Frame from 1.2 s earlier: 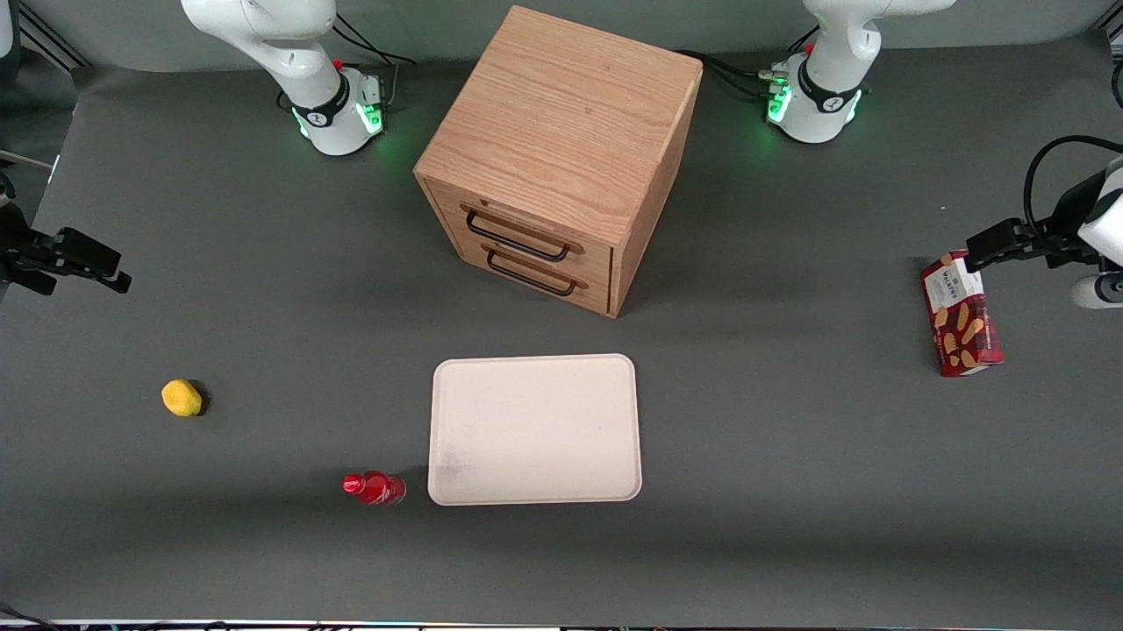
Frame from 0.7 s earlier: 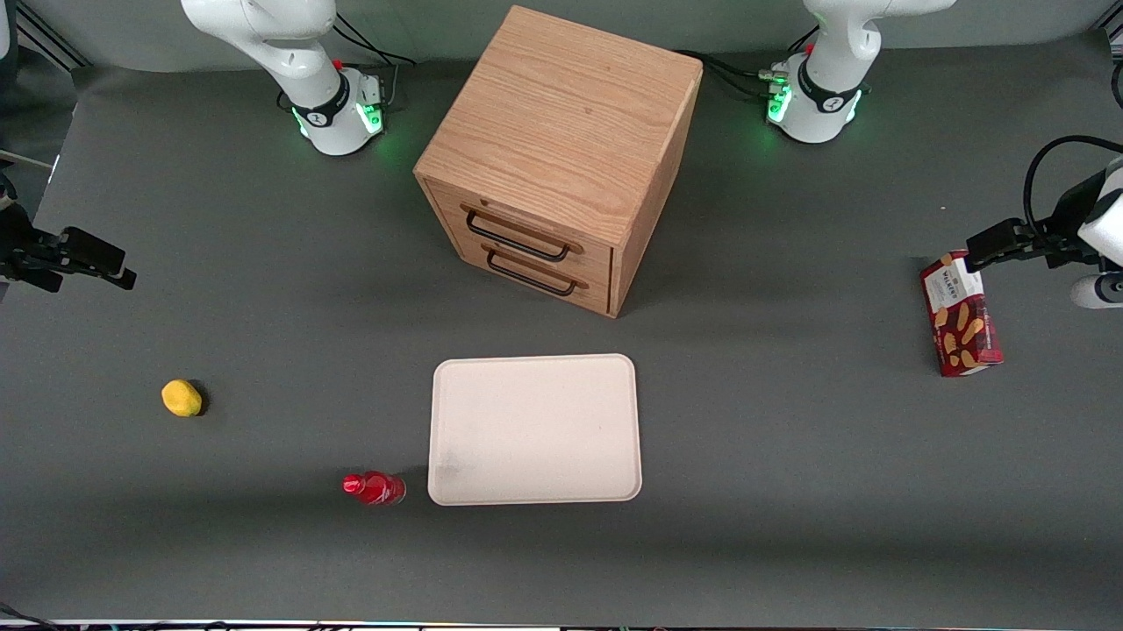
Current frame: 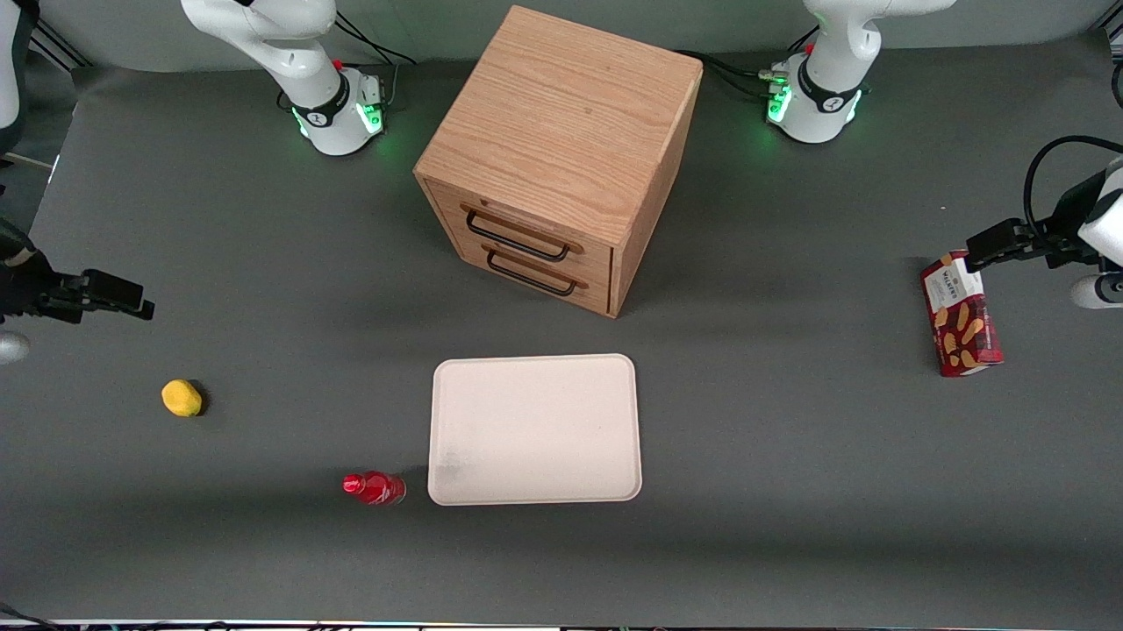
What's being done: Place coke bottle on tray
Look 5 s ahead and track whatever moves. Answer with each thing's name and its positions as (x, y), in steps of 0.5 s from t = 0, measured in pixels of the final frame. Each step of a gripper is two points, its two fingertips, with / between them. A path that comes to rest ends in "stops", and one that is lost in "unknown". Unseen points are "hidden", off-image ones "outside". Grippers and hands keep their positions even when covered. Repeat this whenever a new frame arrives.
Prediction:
red coke bottle: (374, 487) (374, 487) (374, 487) (374, 487) (374, 487) (374, 487) (373, 488) (367, 488) (352, 486) (377, 464) (406, 441)
gripper: (85, 316)/(151, 312) (123, 379)/(188, 370) (195, 449)/(260, 438) (275, 482)/(335, 469) (312, 483)/(368, 472) (326, 485)/(379, 476) (336, 486)/(372, 480) (346, 487)/(364, 484) (331, 485)/(351, 481) (305, 441)/(328, 435) (346, 396)/(370, 389)

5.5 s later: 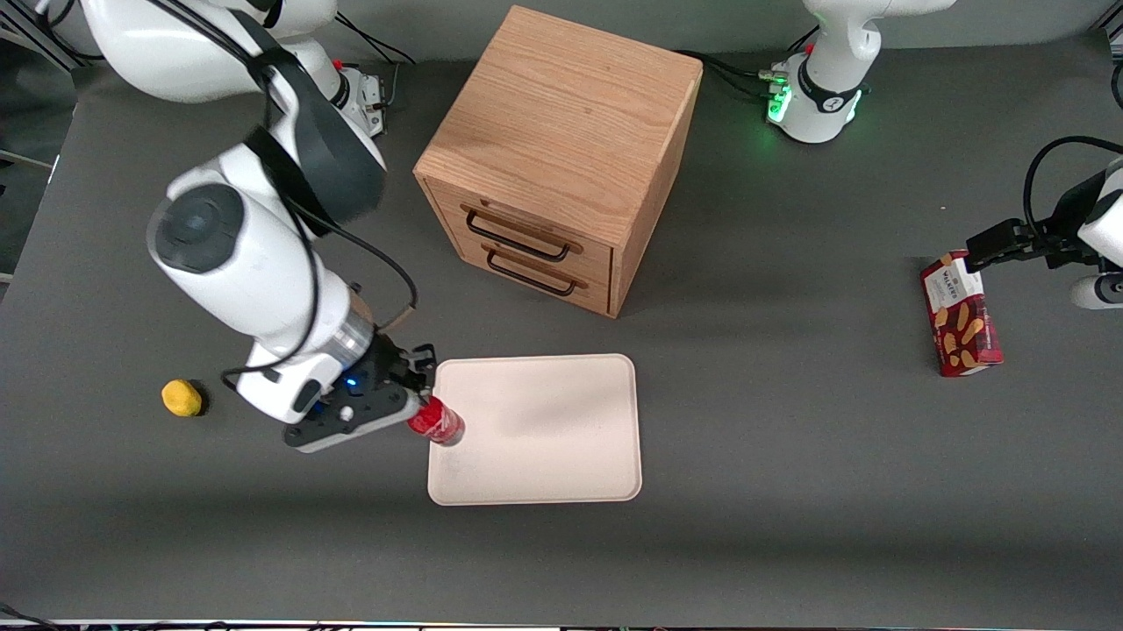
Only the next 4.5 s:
red coke bottle: (433, 419) (454, 445) (455, 457) stops
gripper: (401, 407)/(423, 399) (430, 443)/(451, 436) (434, 454)/(453, 447) (432, 458)/(450, 452) (432, 461)/(456, 454) (411, 470)/(464, 454) (349, 455)/(408, 442) (265, 379)/(326, 374) (177, 295)/(238, 292) (112, 233)/(174, 227)

